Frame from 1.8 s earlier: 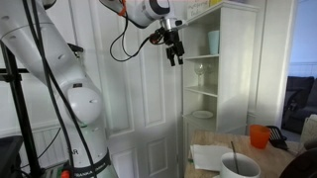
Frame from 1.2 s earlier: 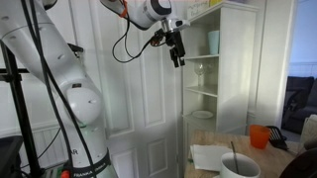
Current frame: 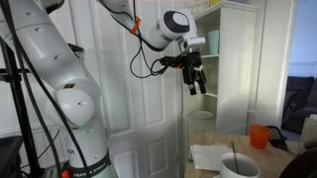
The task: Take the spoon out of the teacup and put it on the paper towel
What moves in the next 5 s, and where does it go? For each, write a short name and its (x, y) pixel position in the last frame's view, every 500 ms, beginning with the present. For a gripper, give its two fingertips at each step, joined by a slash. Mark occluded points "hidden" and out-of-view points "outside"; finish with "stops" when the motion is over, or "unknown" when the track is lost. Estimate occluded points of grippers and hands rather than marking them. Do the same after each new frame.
gripper: (196, 96)/(206, 94) (204, 109)/(219, 106) (205, 112)/(221, 108) (202, 117)/(219, 114) (201, 133)/(220, 131) (207, 138)/(227, 135) (212, 143)/(234, 140) (221, 148)/(238, 147) (227, 150)/(240, 148) (228, 149)/(235, 149) (232, 149)/(232, 149)

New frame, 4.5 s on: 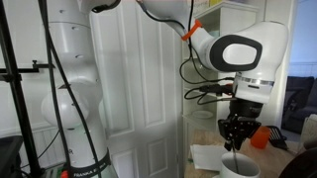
metal spoon: (237, 166) (237, 166) (239, 165) (241, 158) (244, 147) (238, 136) (221, 133) (204, 129) (196, 129) (197, 132) (201, 132)
gripper: (228, 149)/(235, 149) (232, 149)/(232, 149) (232, 148)/(233, 148) (234, 138)/(234, 138) (237, 121)/(238, 121) (221, 106)/(222, 106) (199, 92)/(200, 92) (196, 103)/(196, 104) (199, 112)/(199, 113) (199, 112)/(199, 112) (204, 114)/(204, 114)

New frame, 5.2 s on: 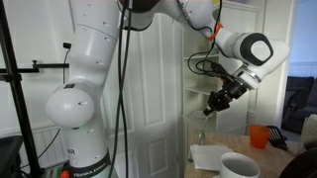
metal spoon: (203, 133) (206, 137) (209, 142) (212, 146) (212, 148) (213, 149) (214, 150) (214, 151) stops
gripper: (206, 115)/(206, 115) (209, 120)/(209, 120) (213, 127)/(213, 127) (214, 129)/(215, 130) (215, 131)/(216, 133) (215, 133)/(218, 137) (215, 133)/(220, 139) (217, 134)/(224, 140) (221, 135)/(230, 141) (222, 128)/(232, 133) (220, 122)/(230, 126)

